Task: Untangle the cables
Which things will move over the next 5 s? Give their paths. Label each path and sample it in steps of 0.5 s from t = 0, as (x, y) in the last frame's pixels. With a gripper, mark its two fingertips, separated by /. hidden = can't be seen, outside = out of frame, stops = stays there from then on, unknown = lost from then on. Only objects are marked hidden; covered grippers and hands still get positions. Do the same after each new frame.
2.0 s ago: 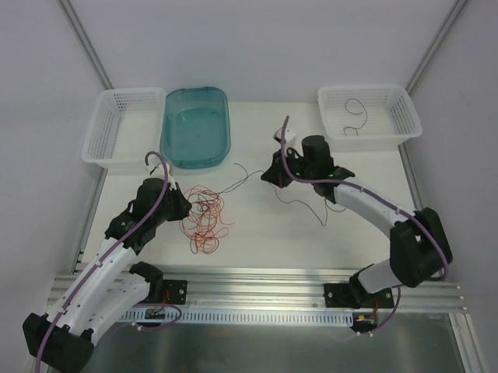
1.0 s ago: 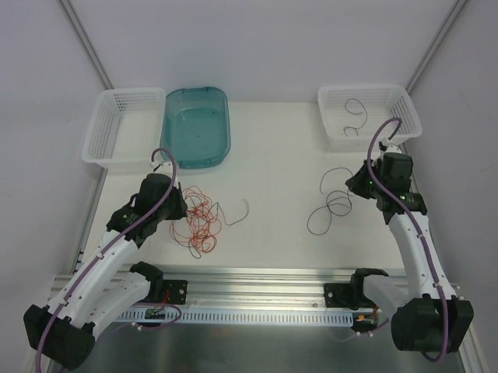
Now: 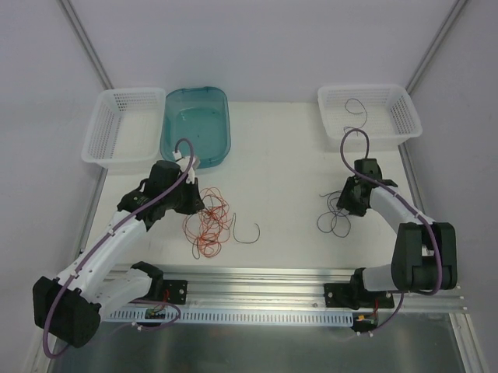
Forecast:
purple cable: (335, 215) (335, 215) (335, 211) (343, 176) (359, 101) (357, 97) (353, 116) stops
black cable: (231, 228) (231, 228) (231, 228) (231, 228) (231, 228) (231, 228) (231, 228) (231, 228) (230, 227) (232, 226) (269, 209)
robot's left gripper: (204, 205)/(204, 205) (203, 209)/(203, 209) (202, 210)/(203, 210) (201, 209)/(202, 209) (201, 210)/(202, 210) (202, 214)/(203, 214) (200, 214)/(201, 214) (200, 209)/(200, 209) (198, 206)/(198, 207) (196, 206)/(197, 206) (193, 205)/(193, 205)
robot's right gripper: (340, 208)/(349, 212) (336, 203)/(355, 211) (348, 207)/(348, 207) (352, 164)/(352, 164) (378, 89)/(378, 89) (373, 85)/(373, 85) (355, 99)/(379, 105) (309, 106)/(334, 106) (240, 195)/(261, 192) (228, 219)/(243, 217) (259, 207)/(259, 207)

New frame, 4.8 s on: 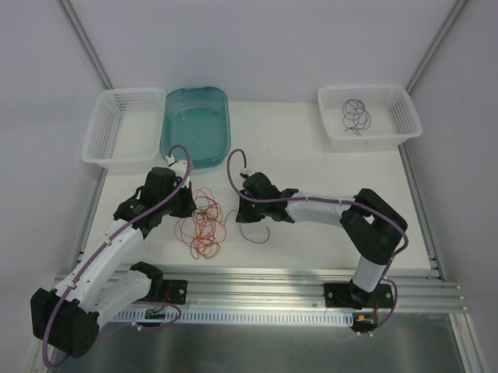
black cable: (236, 225) (310, 189) (324, 191) (326, 194) (279, 197) (263, 201) (254, 200) (246, 200) (233, 186) (215, 152) (205, 126)
orange cable: (204, 222) (202, 218) (192, 220) (184, 221) stops
orange cable: (204, 225) (202, 222) (192, 222) (184, 222) stops
dark brown cable: (200, 226) (198, 222) (194, 221) (191, 221) (194, 225) stops
robot's left gripper: (195, 206)/(196, 206) (188, 201)/(189, 202) (175, 197)/(176, 197) (199, 212)/(205, 213) (217, 211)/(238, 220) (237, 202)/(256, 213) (254, 203)/(264, 210) (259, 205)/(259, 205) (246, 190)/(247, 190) (217, 133)/(218, 133) (199, 105)/(200, 105)
robot's right gripper: (238, 219)/(238, 219) (328, 180)/(328, 180) (365, 177)/(365, 177) (326, 183)/(326, 183) (286, 186)/(286, 186) (264, 191)/(264, 191) (256, 192)/(256, 192) (256, 191)/(256, 191) (259, 200)/(273, 191) (275, 210)/(295, 196) (283, 219)/(303, 205)

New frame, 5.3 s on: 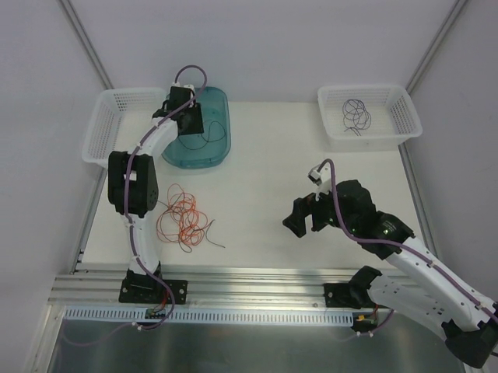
orange cable: (184, 221) (184, 221) (184, 221) (193, 221) (241, 220) (242, 221) (235, 222) (231, 222) (241, 209) (249, 208) (251, 214)
orange cable: (184, 219) (184, 219) (184, 219) (192, 220) (241, 222) (241, 223) (234, 225) (229, 226) (237, 212) (220, 213) (220, 220)
dark brown cable: (195, 228) (195, 228) (195, 228) (202, 229) (244, 231) (244, 232) (240, 234) (238, 233) (239, 219) (221, 216) (225, 220)
robot's left gripper: (192, 130)/(202, 129) (181, 134)/(205, 131) (178, 200)/(203, 195) (190, 221)/(206, 216) (247, 218)/(247, 218) (249, 218)/(250, 218) (247, 221)/(248, 221) (245, 222)/(246, 222) (220, 210)/(220, 210) (209, 210)/(209, 210) (188, 222)/(212, 217)
robot's right gripper: (284, 221)/(305, 208) (283, 223)/(303, 210) (272, 229)/(291, 216) (262, 237)/(281, 223) (275, 224)/(299, 214) (259, 226)/(278, 220) (246, 225)/(256, 222) (239, 223)/(240, 223) (269, 205)/(269, 205) (311, 192)/(311, 192) (320, 195)/(320, 195)

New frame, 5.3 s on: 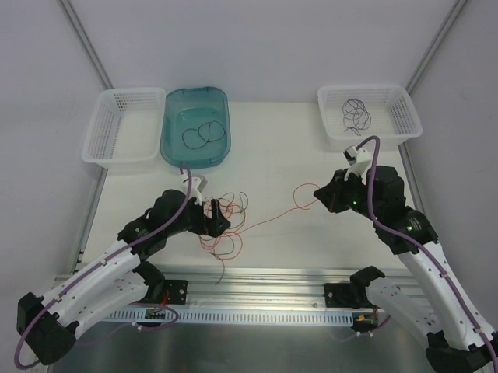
orange cable: (252, 218) (252, 217) (260, 201) (256, 184) (251, 187) (244, 187) (228, 180) (213, 172) (211, 180) (212, 180) (210, 174)
orange cable: (220, 225) (222, 227) (236, 220) (253, 202) (252, 200) (249, 200) (261, 201) (296, 204) (296, 208) stops
dark brown cable: (228, 222) (229, 225) (239, 219) (246, 196) (238, 199) (232, 201) (242, 203) (277, 212) (280, 215) stops
robot's left gripper: (207, 217)/(229, 223) (237, 218)/(253, 234) (255, 188)/(256, 189) (245, 139)/(246, 139) (234, 159)/(234, 160) (223, 153)/(224, 153) (190, 140)/(191, 140) (152, 135)/(152, 135) (160, 135)/(160, 135) (162, 135)/(162, 135) (153, 138)/(154, 138)
robot's right gripper: (316, 192)/(316, 192) (313, 190)/(313, 190) (308, 199)/(308, 199) (282, 213)/(296, 207) (284, 205)/(303, 197) (255, 205)/(272, 202) (264, 205)/(264, 205) (317, 199)/(317, 199) (301, 202)/(317, 200) (273, 200)/(289, 195) (268, 212)/(271, 211)

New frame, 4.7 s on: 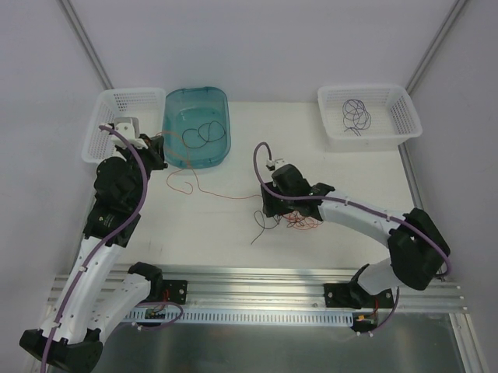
orange cable: (212, 180) (207, 169) (191, 173) (212, 191) (227, 204) (228, 204) (228, 204) (228, 204) (231, 204) (238, 202) (219, 193)
dark brown cable: (280, 216) (286, 218) (298, 208) (293, 213) (289, 215) (289, 215) (289, 215) (289, 215) (288, 218) (285, 224) (296, 223)
robot's left gripper: (160, 135)/(161, 135) (137, 140)/(138, 140) (105, 145)/(105, 145) (131, 146)/(133, 146) (167, 202)/(185, 198) (214, 189)/(237, 201) (258, 189)/(274, 203) (276, 200)/(276, 200) (275, 198)/(276, 199) (267, 187)/(267, 187) (225, 168)/(225, 168)
robot's right gripper: (264, 210)/(278, 206) (292, 198)/(292, 198) (357, 187)/(357, 187) (332, 200)/(333, 200) (314, 208)/(320, 209) (301, 206)/(325, 206) (305, 204)/(330, 204) (302, 206)/(327, 207) (287, 194)/(309, 200) (284, 203)/(295, 207) (307, 207)/(310, 208)

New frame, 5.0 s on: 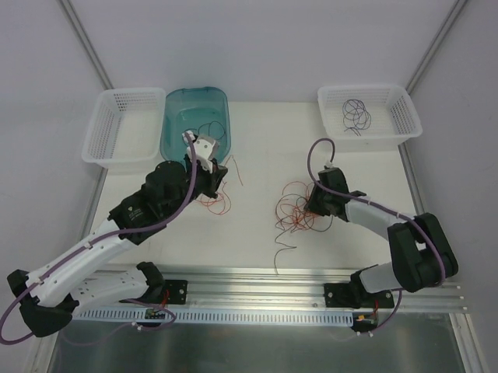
orange cable: (219, 193) (216, 207) (218, 209) (217, 209) (216, 211) (216, 214) (215, 211) (211, 178) (172, 143) (134, 109) (135, 136)
robot's left gripper: (227, 168)/(227, 168) (203, 189)/(205, 190) (197, 198)/(220, 198) (206, 195)/(228, 208) (212, 193)/(232, 206) (218, 203)/(227, 208) (223, 204)/(223, 204) (212, 149)/(213, 149) (154, 70)/(154, 70) (124, 60)/(124, 60) (110, 105)/(134, 100)
robot's right gripper: (305, 207)/(307, 208) (309, 201)/(325, 204) (306, 202)/(328, 204) (303, 207)/(324, 208) stops

